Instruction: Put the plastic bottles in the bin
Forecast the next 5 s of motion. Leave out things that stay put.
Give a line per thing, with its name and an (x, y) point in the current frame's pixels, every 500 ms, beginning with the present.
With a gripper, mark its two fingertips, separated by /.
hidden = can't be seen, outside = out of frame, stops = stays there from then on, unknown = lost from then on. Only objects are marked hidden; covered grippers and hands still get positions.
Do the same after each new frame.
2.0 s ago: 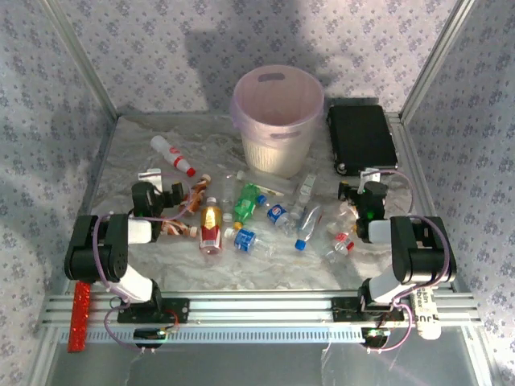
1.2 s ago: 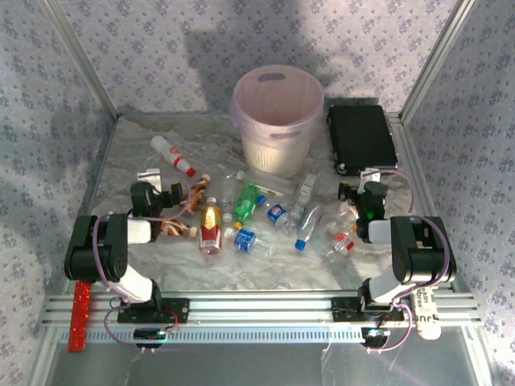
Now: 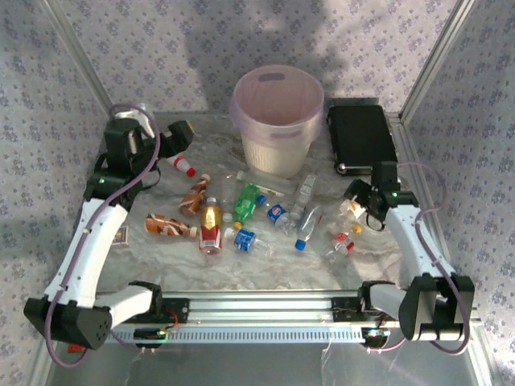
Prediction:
clear bottle with white and orange label: (349, 210) (349, 210) (353, 195) (352, 158) (348, 107) (323, 105) (297, 103) (277, 101) hidden hidden hidden
robot's left gripper: (159, 137)/(186, 127) (206, 133)/(228, 124) (221, 128)/(243, 118) (228, 127)/(249, 116) (229, 127)/(249, 116) (229, 128)/(249, 118) (229, 130)/(249, 119) (229, 129)/(249, 119) (229, 130)/(249, 120) (228, 133)/(248, 123) (225, 134)/(247, 125)
robot's right gripper: (353, 193)/(378, 210) (344, 201)/(366, 217) (345, 198)/(360, 209) (361, 155)/(378, 166) (339, 101)/(356, 107) (291, 78)/(308, 82) (274, 96)/(289, 98) (268, 106)/(290, 108) (267, 97)/(295, 99) (313, 115)/(345, 122) (331, 208)/(358, 223)

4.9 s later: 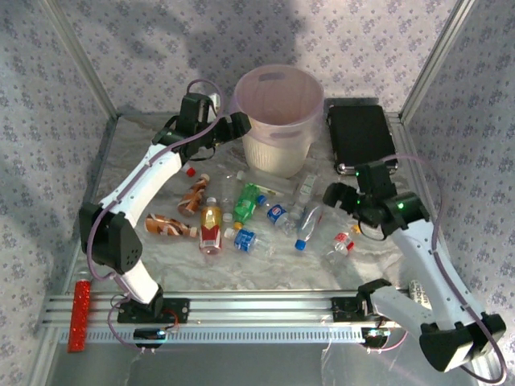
yellow-capped bottle with red label: (342, 244) (342, 244) (342, 244) (345, 227) (348, 209) (331, 174) (308, 133) (286, 93) (278, 98) (274, 113) (273, 120)
robot's left gripper: (226, 134)/(247, 125) (225, 134)/(247, 124) (226, 134)/(247, 124) (226, 134)/(247, 125) (227, 132)/(249, 123) (229, 112)/(249, 101) (232, 119)/(249, 109) (234, 115)/(247, 107) stops
robot's right gripper: (330, 197)/(359, 211) (329, 229)/(355, 246) (328, 234)/(351, 252) (331, 236)/(346, 248) (337, 213)/(351, 222) (344, 143)/(359, 150) (312, 82)/(326, 86) (278, 79)/(291, 81) (266, 113)/(279, 114) (261, 124)/(282, 125) (259, 124)/(285, 124)

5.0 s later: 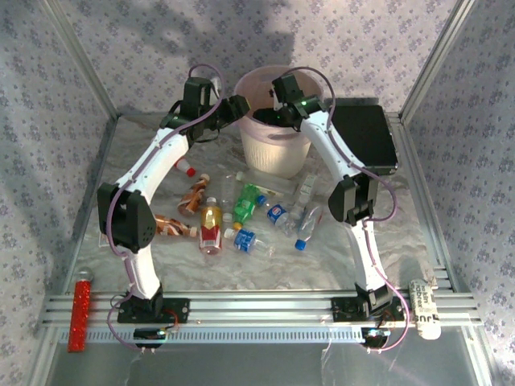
clear bottle with blue cap: (308, 225) (308, 225) (308, 225) (308, 225) (308, 225) (308, 223) (313, 223) (320, 203) (328, 169) (331, 133) (311, 101)
robot's right gripper: (259, 124)/(285, 124) (261, 102)/(291, 99) (299, 96)/(336, 98) (324, 191)/(353, 197) (311, 218)/(332, 225) (306, 218)/(325, 224) (306, 221)/(321, 226) (312, 220)/(325, 224) (325, 185)/(338, 188) (321, 130)/(335, 133) (302, 93)/(315, 97)

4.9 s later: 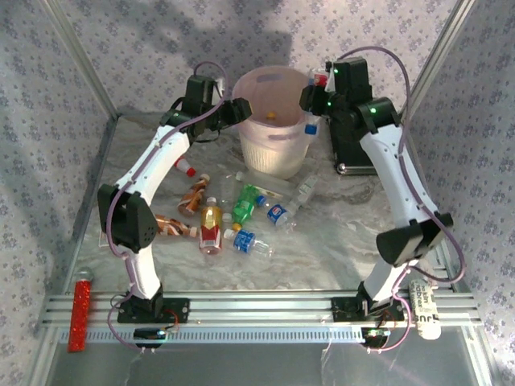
clear bottle with blue cap: (316, 100) (290, 104) (272, 109) (269, 113) (272, 118) (282, 126) hidden hidden hidden hidden hidden
clear square bottle with white label: (303, 192) (303, 192) (303, 192) (303, 192) (303, 192) (303, 192) (303, 192) (303, 192) (304, 193) (308, 193) (321, 187)
robot's right gripper: (306, 98)/(319, 101) (279, 91)/(292, 94) (262, 115)/(274, 116) (257, 123)/(277, 124) (254, 125)/(281, 124) (269, 87)/(302, 85) (326, 122)/(357, 127) (327, 176)/(350, 186) (304, 180)/(325, 193) (297, 186)/(317, 198) (302, 187)/(316, 196)

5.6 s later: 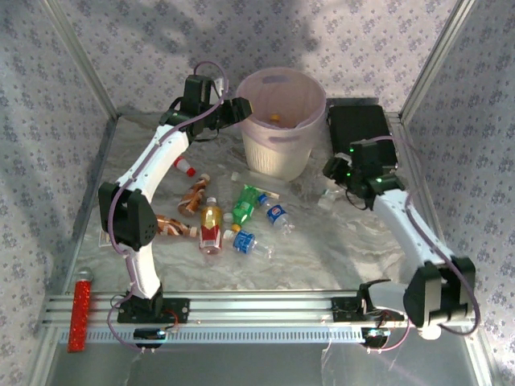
clear square bottle with white label: (336, 180) (356, 139) (316, 113) (297, 94) (288, 103) (282, 111) (279, 115) (280, 117) stops
robot's right gripper: (329, 169)/(342, 177) (347, 127)/(363, 134) (305, 103)/(321, 106) (287, 83)/(303, 87) (278, 97)/(293, 100) (271, 119)/(285, 120) (268, 122)/(289, 122) (263, 114)/(290, 114) (275, 88)/(308, 85) (293, 148)/(326, 139) (286, 206)/(312, 198)

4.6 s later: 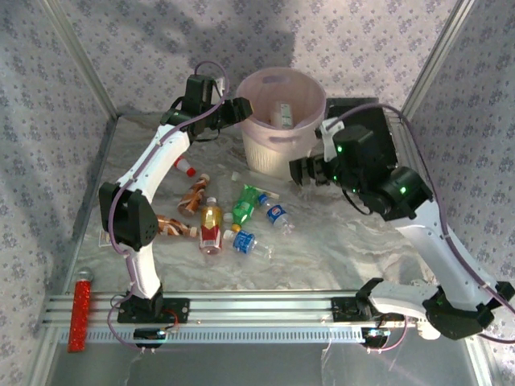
Pepsi bottle with blue cap: (278, 215) (278, 215) (276, 216) (274, 216) (277, 207) (287, 179) (295, 132) (293, 98) (281, 89) (276, 100) hidden
robot's right gripper: (296, 162)/(328, 152) (282, 211)/(307, 203) (267, 221)/(291, 213) (269, 223)/(285, 218) (273, 214)/(289, 209) (281, 190)/(298, 185) (288, 141)/(305, 138) (285, 108)/(302, 107) (275, 98)/(290, 99) (268, 110)/(282, 110) (260, 109)/(283, 109)

